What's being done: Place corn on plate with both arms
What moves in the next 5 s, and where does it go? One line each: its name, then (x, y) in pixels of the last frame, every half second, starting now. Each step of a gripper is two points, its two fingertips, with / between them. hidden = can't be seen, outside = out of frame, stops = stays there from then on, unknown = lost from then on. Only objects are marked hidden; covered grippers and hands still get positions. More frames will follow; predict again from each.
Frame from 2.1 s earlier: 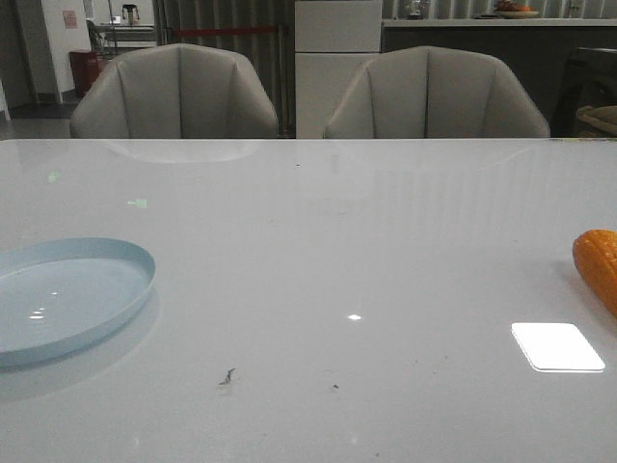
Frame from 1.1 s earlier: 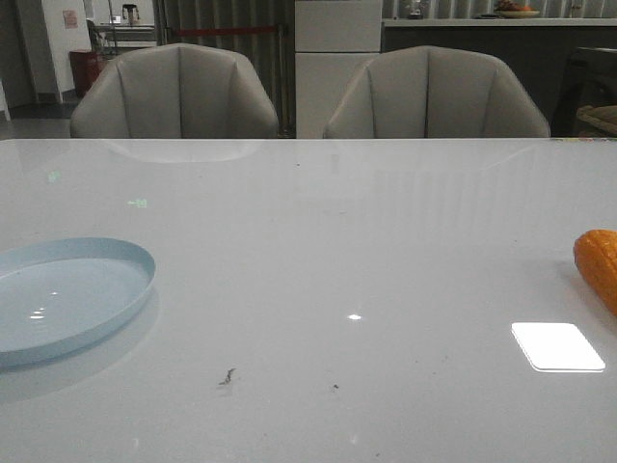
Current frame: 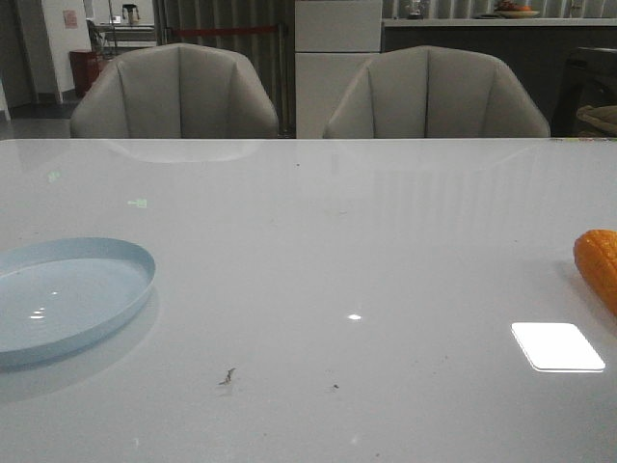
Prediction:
light blue plate: (42, 302) (42, 302) (42, 302) (46, 296) (64, 264) (81, 233) (121, 188) (250, 125) (331, 237) (331, 253) (332, 270)
robot's left gripper: outside outside outside outside outside outside (20, 168)/(31, 164) (170, 123)/(181, 117) (248, 253)/(259, 249) (231, 272)/(256, 266) (246, 76)/(274, 70)

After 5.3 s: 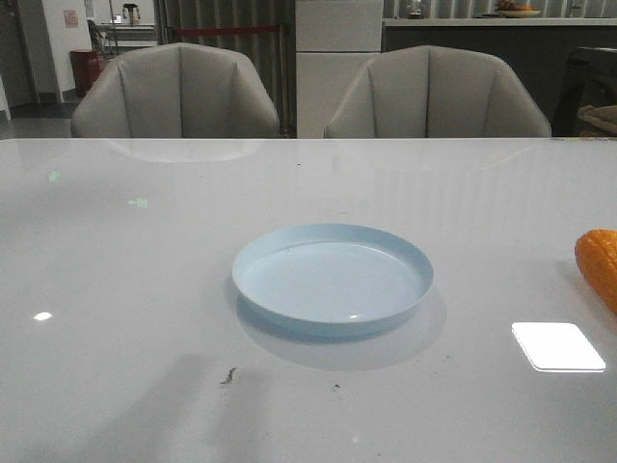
orange corn cob: (615, 274) (615, 274) (615, 274) (615, 274) (615, 274) (615, 274) (583, 249) (452, 167) (415, 202) (378, 237) (349, 264)
robot's right gripper: outside outside outside outside (601, 236)/outside (587, 268)/outside (567, 256)/outside (383, 155)/(428, 153) (307, 235)/(351, 228) (302, 249)/(360, 239) outside

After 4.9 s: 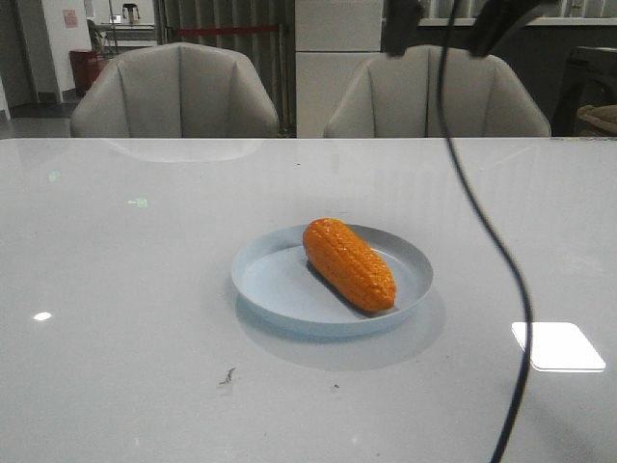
robot's right gripper: (405, 42)/(472, 45) outside outside outside outside outside outside outside outside outside outside

